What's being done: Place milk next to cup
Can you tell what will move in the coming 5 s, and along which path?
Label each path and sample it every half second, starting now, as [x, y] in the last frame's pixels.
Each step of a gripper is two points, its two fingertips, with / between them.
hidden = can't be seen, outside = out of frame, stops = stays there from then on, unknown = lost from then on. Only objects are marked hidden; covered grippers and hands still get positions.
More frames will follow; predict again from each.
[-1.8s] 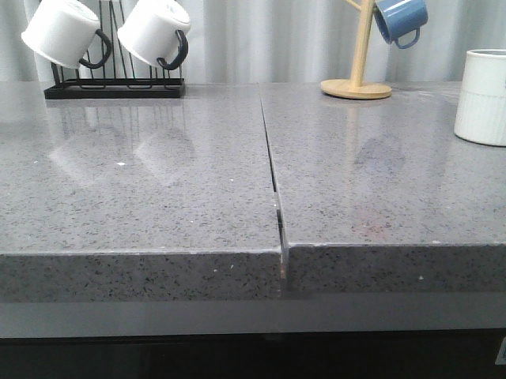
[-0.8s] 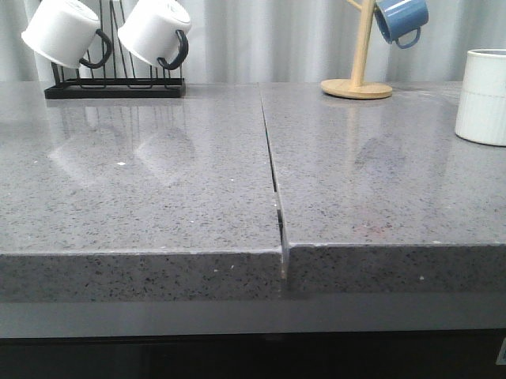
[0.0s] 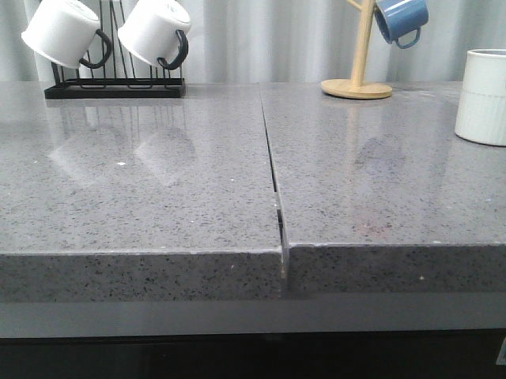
white HOME mug: [493, 97] [493, 97] [493, 97] [493, 97] [499, 96] [447, 63] [343, 90] [282, 107] stops
robot's right gripper: outside outside outside outside outside [499, 45]/[504, 45] [346, 65]/[350, 66] [323, 100]/[329, 101] [340, 105]/[358, 107] [439, 60]/[462, 62] outside

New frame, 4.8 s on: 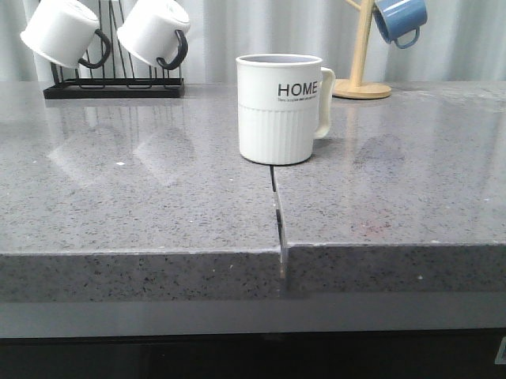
blue and white milk carton: hidden hidden hidden hidden hidden hidden hidden [24, 17] [84, 38] [162, 73] [171, 77]
robot's left gripper: outside outside outside outside outside outside outside outside [105, 9]/[142, 2] [172, 46]/[209, 41] [157, 55]/[216, 47]

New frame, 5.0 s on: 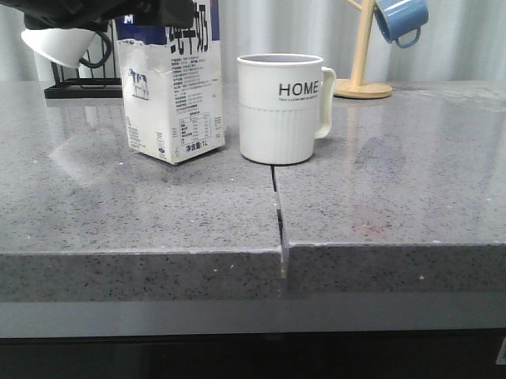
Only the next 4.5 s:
robot's left gripper: [157, 55]/[216, 47] [99, 26]/[116, 24] outside outside outside outside stops

